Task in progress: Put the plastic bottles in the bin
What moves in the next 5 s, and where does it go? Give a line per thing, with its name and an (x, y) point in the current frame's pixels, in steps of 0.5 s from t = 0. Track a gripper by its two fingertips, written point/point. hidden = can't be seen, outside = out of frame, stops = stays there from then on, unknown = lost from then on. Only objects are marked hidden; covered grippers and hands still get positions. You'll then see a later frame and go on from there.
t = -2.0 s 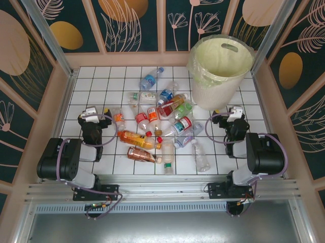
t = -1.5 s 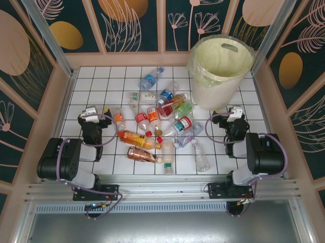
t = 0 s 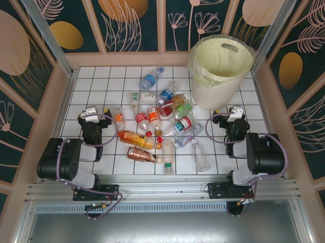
clear bottle with white cap: (201, 156) (201, 156) (201, 156) (201, 156) (201, 156) (201, 156) (201, 156) (200, 156) (200, 152) (201, 140) (206, 95)
robot's left gripper: (86, 112)/(104, 109) (86, 112)/(104, 109) (83, 101)/(101, 96) (100, 105)/(113, 100) (126, 111)/(135, 111) (128, 111)/(136, 112) (128, 111)/(137, 112) (129, 111)/(137, 112) (129, 110)/(137, 111) (129, 110)/(137, 111) (132, 106)/(139, 109)
robot's right gripper: (218, 110)/(235, 111) (218, 110)/(235, 111) (217, 100)/(235, 103) (205, 113)/(221, 119) (194, 134)/(211, 140) (192, 154)/(210, 157) (192, 154)/(207, 156) (192, 155)/(206, 156) (192, 156)/(207, 157) (194, 144)/(205, 146) (197, 99)/(208, 100)

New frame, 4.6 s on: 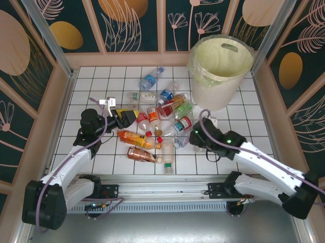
clear bottle with white cap: (202, 138) (209, 85) (223, 44) (229, 43) hidden hidden hidden hidden hidden hidden hidden
robot's left gripper: (130, 110)/(138, 111) (132, 105)/(139, 108) (132, 105)/(138, 108) (132, 105)/(138, 108) (134, 106)/(140, 109) (136, 107)/(143, 110) stops
robot's right gripper: (194, 137)/(204, 138) (198, 86)/(209, 88) (218, 43)/(229, 45) (223, 47)/(234, 50) (215, 60)/(225, 62) (213, 68)/(223, 70) (212, 58)/(226, 62) (215, 54)/(230, 58) (196, 80)/(213, 80) (190, 117)/(208, 121) (194, 131)/(208, 139)

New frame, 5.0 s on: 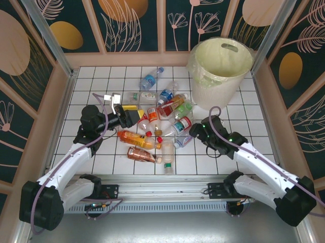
clear bottle with pale blue label: (189, 135) (189, 135) (189, 135) (194, 131) (198, 123) (209, 95) (223, 62) (226, 54) (229, 49) (225, 58) (223, 65)
robot's right gripper: (194, 131)/(208, 139) (189, 133)/(200, 141) (184, 133)/(195, 140) (188, 134)/(195, 137) (193, 121)/(201, 122) (200, 95)/(210, 95) (216, 59)/(227, 60) (229, 42)/(239, 45) (223, 47)/(232, 50) (220, 57)/(229, 60) (216, 67)/(224, 70)

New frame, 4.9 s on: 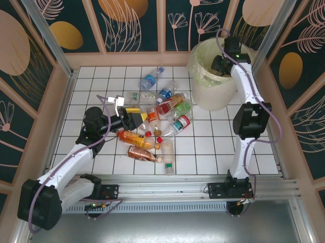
red-capped bottle with red and teal label: (175, 128) (175, 128) (175, 128) (175, 128) (175, 128) (175, 128) (175, 128) (175, 127) (175, 127) (176, 125) (188, 123)
robot's left gripper: (140, 111)/(146, 114) (140, 111)/(147, 115) (141, 111)/(147, 115) (141, 111)/(147, 115) (140, 111)/(147, 115) (141, 112)/(148, 117) (144, 112)/(150, 118) (141, 113)/(148, 121) stops
robot's right gripper: (216, 66)/(224, 69) (215, 70)/(223, 73) (213, 70)/(224, 74) (212, 63)/(226, 68) (217, 53)/(231, 59) (200, 86)/(216, 90) (188, 121)/(202, 128) (179, 124)/(193, 132) (173, 122)/(187, 130) (174, 121)/(185, 126) (186, 117)/(196, 124)

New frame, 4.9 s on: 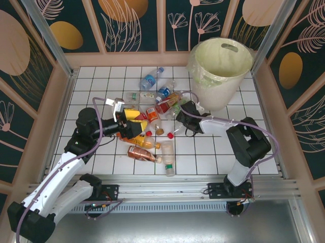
red-capped bottle with red and teal label: (185, 123) (199, 126) (203, 126) (196, 126) (193, 99) (191, 66) (222, 37) (228, 39) (224, 52) (221, 62) (219, 69)
robot's right gripper: (182, 117)/(192, 124) (193, 125)/(206, 130) (196, 129)/(209, 131) (193, 129)/(203, 129) (176, 108)/(187, 106) (182, 70)/(194, 69) (212, 39)/(224, 41) (220, 40)/(231, 43) (216, 54)/(226, 57) (214, 63)/(224, 66) (211, 65)/(223, 70)

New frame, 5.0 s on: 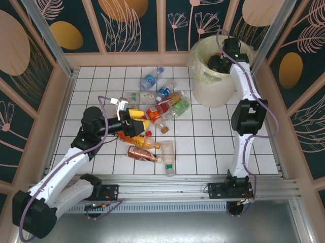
red-capped bottle with red and teal label: (219, 69) (218, 73) (217, 76) hidden (217, 76) stops
clear bottle with green neck band: (169, 157) (169, 157) (169, 157) (169, 157) (169, 157) (169, 157) (170, 157) (175, 151) (184, 125) (195, 88) (216, 66)
robot's left gripper: (144, 113)/(149, 122) (144, 113)/(149, 122) (144, 113)/(149, 121) (142, 112)/(149, 119) (137, 111)/(145, 121) (134, 111)/(142, 123) (132, 112)/(141, 123) (132, 112)/(141, 123) (135, 114)/(143, 125) (132, 111)/(140, 123) (131, 109)/(140, 121)
robot's right gripper: (211, 65)/(223, 69) (212, 59)/(224, 64) (218, 48)/(231, 54) (194, 69)/(210, 71) (171, 123)/(188, 123) (159, 146)/(177, 144) (162, 152)/(177, 150) (170, 147)/(181, 145) (178, 117)/(189, 117) (191, 71)/(204, 72) (218, 39)/(231, 42)

